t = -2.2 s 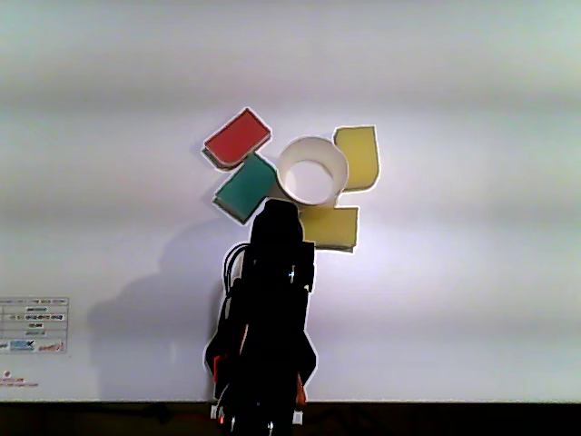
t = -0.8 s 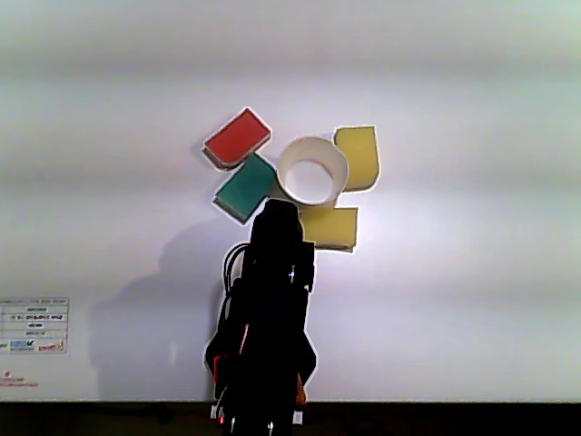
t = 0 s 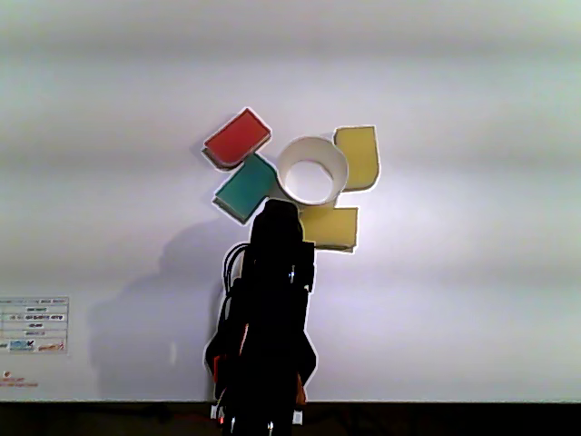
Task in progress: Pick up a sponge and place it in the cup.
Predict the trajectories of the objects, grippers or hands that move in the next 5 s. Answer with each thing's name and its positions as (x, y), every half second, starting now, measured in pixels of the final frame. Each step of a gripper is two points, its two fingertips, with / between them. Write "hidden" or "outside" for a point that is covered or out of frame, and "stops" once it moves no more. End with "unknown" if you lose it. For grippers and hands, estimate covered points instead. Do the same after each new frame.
yellow sponge: (357, 159) (357, 159) (357, 159) (357, 159) (357, 159) (357, 159) hidden hidden hidden (360, 139) (350, 108)
black robot gripper: (275, 213)/(286, 213) (271, 208)/(282, 209) (281, 180)/(295, 183) (307, 169)/(327, 177) (333, 157)/(359, 170) (346, 152)/(377, 168) (341, 157)/(374, 171) (335, 161)/(371, 175) (343, 158)/(372, 170) (354, 153)/(374, 163) (354, 139)/(370, 148)

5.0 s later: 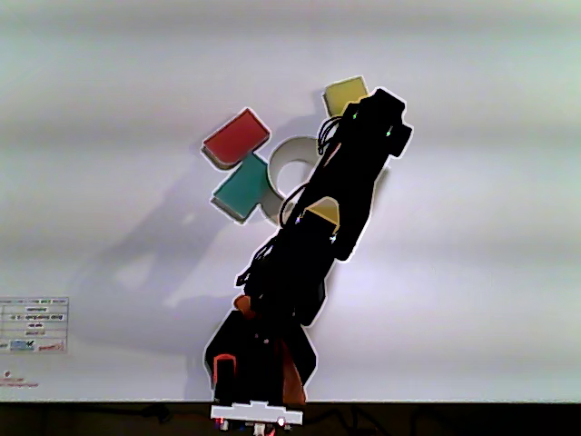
yellow sponge: (350, 108) (339, 100) (339, 100) (342, 103) (345, 105) (335, 122) (316, 148) (298, 175) (294, 180) (289, 183) (290, 186)
white paper cup: (302, 172) (302, 172) (302, 172) (302, 172) (302, 172) (300, 175) (296, 181) (292, 187) (295, 184) (293, 184) (296, 180)
black robot gripper: (354, 139)/(370, 148) (348, 135)/(368, 144) (336, 104)/(366, 114) (332, 105)/(359, 115) (328, 105)/(352, 116) (319, 120)/(343, 130) (307, 144)/(331, 154) (295, 168)/(320, 177) (303, 159)/(323, 166) (288, 188)/(303, 191) (277, 210)/(290, 211)

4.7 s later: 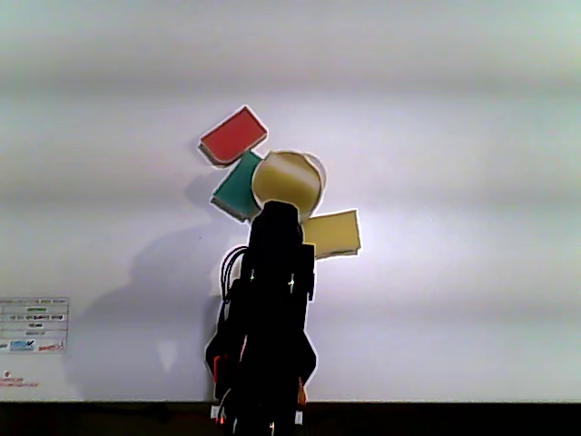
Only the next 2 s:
white paper cup: (290, 184) (300, 178) (310, 171) (314, 168) (314, 168)

